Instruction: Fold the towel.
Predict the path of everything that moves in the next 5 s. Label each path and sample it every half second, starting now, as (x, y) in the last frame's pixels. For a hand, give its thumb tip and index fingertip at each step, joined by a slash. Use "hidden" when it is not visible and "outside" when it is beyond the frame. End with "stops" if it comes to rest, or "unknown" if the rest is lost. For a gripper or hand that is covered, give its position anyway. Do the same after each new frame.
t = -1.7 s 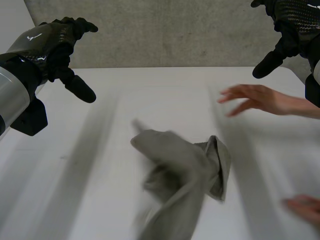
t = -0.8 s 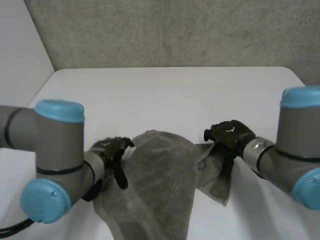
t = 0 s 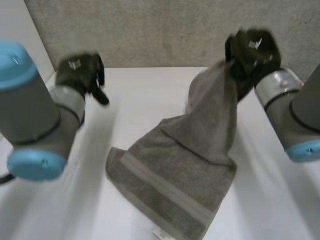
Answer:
gray towel: (182, 157) (177, 119) (172, 81) (170, 63) (183, 127) (190, 166) (191, 166) (181, 115) (170, 100) (161, 126) (160, 131)
left robot hand: (106, 103)/(102, 83) (100, 82)/(99, 67) (95, 62)/(95, 52) (92, 61)/(94, 54) (98, 135)/(102, 128) (102, 176)/(106, 168) (100, 166)/(105, 157) (94, 94)/(97, 84) (96, 90)/(99, 82) (106, 159)/(110, 150) (105, 171)/(110, 162)
right robot hand: (234, 71)/(229, 61) (243, 48)/(238, 39) (252, 25)/(247, 17) (262, 22)/(253, 12) (270, 103)/(247, 72) (256, 151)/(232, 115) (209, 150)/(202, 130) (220, 71)/(213, 56) (222, 70)/(215, 60) (220, 145)/(210, 129) (223, 156)/(214, 124)

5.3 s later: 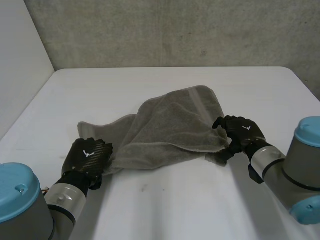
gray towel: (160, 131) (160, 141) (162, 143) (165, 144) (166, 142) (172, 132) (168, 114) (163, 129) (163, 132) (164, 130) (163, 128)
left robot hand: (105, 171)/(110, 161) (98, 178)/(110, 134) (110, 188)/(121, 143) (125, 193)/(131, 160) (120, 174)/(122, 160) (94, 135)/(98, 125) (104, 100)/(106, 90) (107, 143)/(112, 134) (107, 153)/(112, 144) (91, 158)/(95, 149) (73, 157)/(77, 148)
right robot hand: (218, 157)/(214, 127) (233, 137)/(228, 125) (247, 128)/(241, 119) (258, 123)/(251, 114) (259, 126)/(251, 118) (263, 120)/(255, 113) (249, 85)/(243, 79) (237, 144)/(229, 137) (243, 155)/(236, 148) (250, 153)/(243, 144) (246, 156)/(244, 143)

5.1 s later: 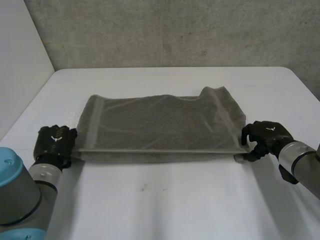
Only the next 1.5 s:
left robot hand: (69, 157)/(73, 148) (53, 149)/(55, 140) stops
right robot hand: (245, 157)/(243, 143) (239, 160)/(233, 139) (230, 167)/(222, 142) (236, 150)/(231, 138)

